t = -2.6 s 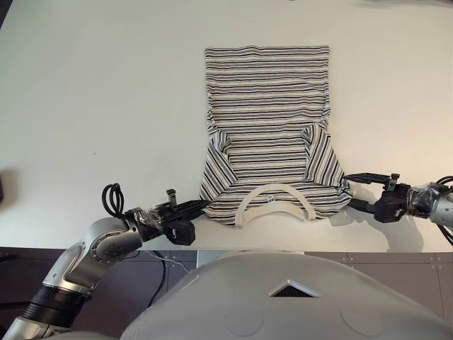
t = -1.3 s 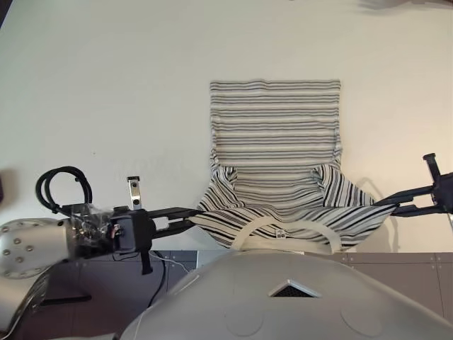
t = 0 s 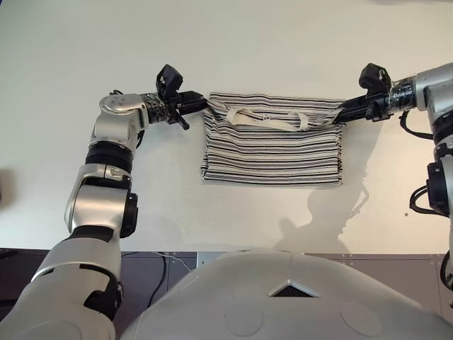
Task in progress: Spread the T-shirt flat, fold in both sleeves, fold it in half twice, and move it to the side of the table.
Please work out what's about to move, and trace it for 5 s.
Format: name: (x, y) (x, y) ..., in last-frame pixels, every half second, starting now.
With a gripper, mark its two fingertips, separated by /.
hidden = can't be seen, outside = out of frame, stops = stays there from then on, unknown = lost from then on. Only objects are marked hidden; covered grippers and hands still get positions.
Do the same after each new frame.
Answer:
striped T-shirt: (273, 140) (273, 137) (273, 138) (266, 149) (258, 158) (262, 145) (275, 130) (280, 130) stops
left gripper: (206, 98)/(208, 104) (202, 72)/(209, 79) (220, 92)/(225, 101) (227, 151)/(227, 161) (210, 116)/(209, 126) (215, 65)/(220, 78) (230, 95)/(235, 107) (236, 173)/(236, 182) (219, 183)/(219, 193) (237, 164)/(233, 179) (243, 170)/(238, 185)
right gripper: (338, 108)/(335, 120) (348, 81)/(343, 88) (346, 75)/(341, 86) (314, 141)/(315, 151) (295, 166)/(298, 175) (288, 110)/(288, 120) (293, 53)/(290, 66) (302, 127)/(302, 140) (303, 154)/(302, 166) (296, 143)/(296, 155) (296, 141)/(296, 153)

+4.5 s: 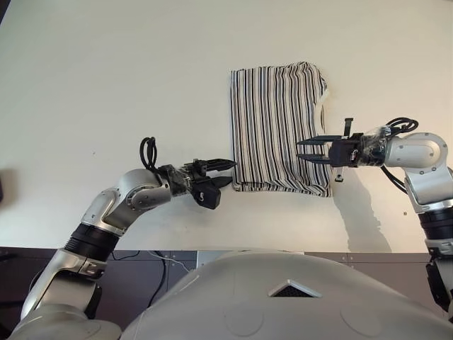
striped T-shirt: (280, 130) (280, 130) (281, 130) (279, 132) (277, 134) (277, 135) (277, 135) (275, 137) (271, 134) (268, 131) (266, 132)
left gripper: (237, 164)/(233, 179) (243, 170)/(238, 185) (249, 177)/(244, 190) (249, 182)/(245, 192) (248, 187)/(244, 193) (246, 189)/(242, 195) (246, 190)/(242, 195) (241, 190)/(238, 196) (236, 151)/(235, 157) (231, 112)/(233, 118) (227, 101)/(230, 107)
right gripper: (296, 143)/(296, 155) (296, 141)/(296, 153) (296, 138)/(295, 151) (312, 157)/(312, 171) (331, 182)/(332, 197) (321, 184)/(326, 197) (316, 182)/(321, 196) (314, 186)/(319, 195) (312, 150)/(314, 158) (311, 114)/(309, 122) (300, 96)/(296, 105)

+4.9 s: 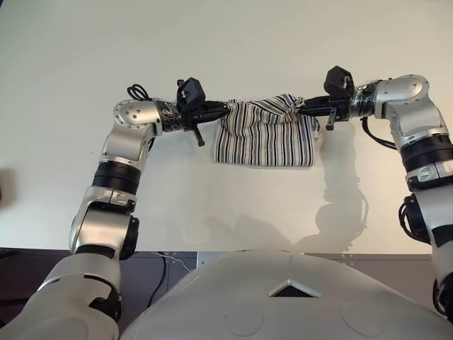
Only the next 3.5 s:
striped T-shirt: (266, 132) (265, 129) (265, 127) (269, 121) (375, 98) (412, 95) stops
left gripper: (228, 105)/(231, 110) (222, 84)/(229, 92) (227, 95)/(234, 105) (234, 124)/(237, 135) (209, 67)/(218, 77) (194, 34)/(208, 44) (188, 71)/(201, 74) (189, 85)/(200, 85)
right gripper: (301, 102)/(297, 110) (294, 72)/(289, 84) (279, 81)/(275, 94) (268, 115)/(265, 127) (369, 101)/(366, 115) (407, 96)/(401, 109) (362, 86)/(351, 91) (333, 73)/(321, 76)

